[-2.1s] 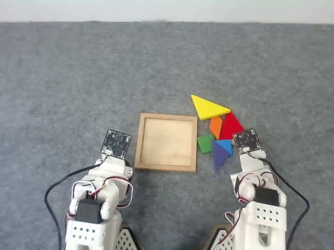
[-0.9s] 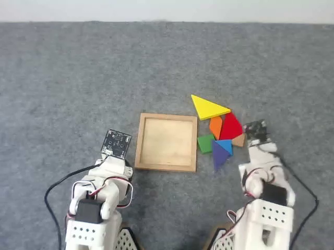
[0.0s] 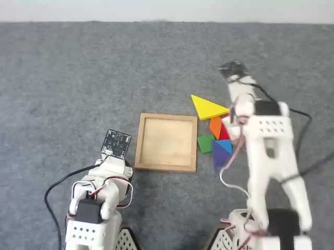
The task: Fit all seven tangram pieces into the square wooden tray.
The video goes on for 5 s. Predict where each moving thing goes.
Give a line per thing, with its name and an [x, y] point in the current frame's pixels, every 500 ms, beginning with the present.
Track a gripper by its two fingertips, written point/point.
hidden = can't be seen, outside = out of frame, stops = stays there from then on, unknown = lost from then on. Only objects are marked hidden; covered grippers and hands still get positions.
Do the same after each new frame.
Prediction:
yellow large triangle: [208, 108] [208, 108] [208, 108] [208, 108] [207, 107] [207, 107] [207, 107] [206, 105] [204, 105] [203, 105] [201, 105]
orange parallelogram: [216, 127] [216, 127] [216, 127] [215, 128] [213, 126] [213, 125] [213, 125] [212, 124] [211, 123] stops
blue small triangle: [226, 145] [226, 145] [226, 145] [226, 146] [229, 147] [229, 148] [229, 148] [229, 148] [230, 149] [234, 151] [240, 153]
right gripper: [235, 116]/[240, 114] [223, 119]/[236, 116] [225, 120]/[245, 120] [223, 126]/[245, 125] [222, 127]/[245, 126] [223, 126]/[245, 125] [223, 128]/[244, 123] [222, 127]/[242, 120] [224, 125]/[242, 118] [227, 123]/[244, 117] [228, 124]/[245, 119]

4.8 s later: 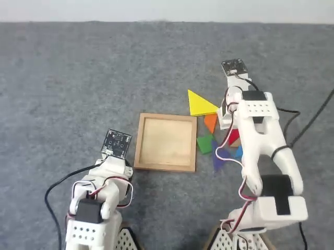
red large triangle: [235, 130] [235, 130] [235, 130] [235, 130] [235, 130] [234, 129] [234, 129] [233, 131] [233, 131] [233, 126] [232, 120]
blue small triangle: [241, 153] [239, 154] [240, 154] [240, 155] [241, 155] [242, 155] [242, 155] [241, 155] [241, 155] [242, 158] [243, 161]
brown small triangle: [237, 143] [237, 143] [237, 143] [237, 143] [237, 143] [237, 143] [237, 143] [237, 143] [237, 143] [239, 145] [242, 148]
right gripper: [228, 121]/[245, 117] [227, 129]/[244, 123] [227, 129]/[244, 123] [228, 129]/[244, 123] [226, 123]/[244, 117] [225, 125]/[243, 118] [226, 124]/[243, 118] [226, 122]/[244, 117] [226, 124]/[244, 121] [227, 125]/[245, 123] [228, 126]/[245, 124]

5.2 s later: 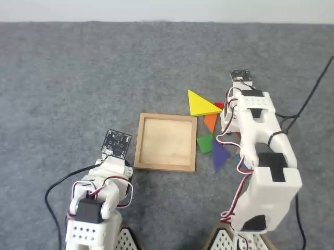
red large triangle: [232, 117] [231, 117] [231, 116] [231, 116] [231, 117] [233, 119] [232, 119] [233, 122] [233, 125] [234, 127] [235, 130]
right gripper: [229, 126]/[245, 124] [226, 121]/[241, 111] [224, 124]/[239, 110] [224, 123]/[239, 110] [225, 122]/[240, 109] [227, 121]/[242, 109] [222, 117]/[238, 104] [224, 121]/[239, 109] [225, 126]/[241, 114] [226, 128]/[242, 116] [227, 128]/[243, 116]

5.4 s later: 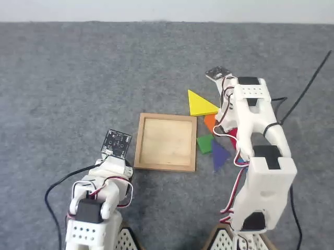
red large triangle: [236, 132] [236, 132] [236, 132] [234, 133] [233, 134] [232, 135] [232, 135] [230, 136] [230, 136] [228, 130] [226, 126]
right gripper: [228, 128]/[244, 117] [227, 131]/[244, 119] [228, 130]/[244, 119] [226, 130]/[243, 119] [224, 130]/[241, 119] [223, 131]/[241, 121] [223, 130]/[241, 120] [222, 136]/[240, 127] [223, 134]/[240, 126] [221, 131]/[237, 122] [220, 130]/[235, 118]

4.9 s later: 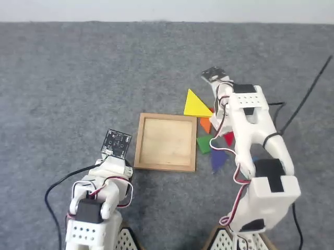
red large triangle: [226, 126] [227, 127] [229, 128] [236, 136] [238, 147] [238, 148] [239, 148] [239, 147] [236, 147] [234, 146] [235, 143]
right gripper: [220, 129]/[235, 119] [220, 131]/[235, 117] [222, 126]/[237, 114] [229, 126]/[244, 116] [230, 141]/[246, 132] [230, 144]/[247, 136] [230, 144]/[247, 136] [230, 142]/[247, 134] [228, 142]/[245, 135] [225, 142]/[243, 135] [226, 139]/[244, 132]

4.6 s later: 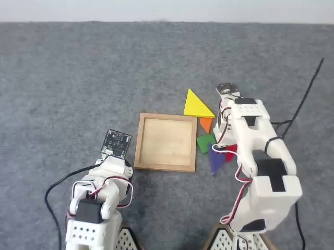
red large triangle: [233, 146] [235, 142] [235, 142] [235, 141] [236, 140] [237, 139] [236, 140] [235, 141] [235, 141] stops
right gripper: [224, 142]/[243, 135] [226, 137]/[244, 131] [227, 132]/[244, 125] [226, 136]/[243, 128] [227, 135]/[245, 128] [229, 133]/[246, 127] [227, 130]/[245, 124] [225, 135]/[244, 129] [225, 136]/[243, 130] [225, 131]/[242, 126] [224, 131]/[241, 128]

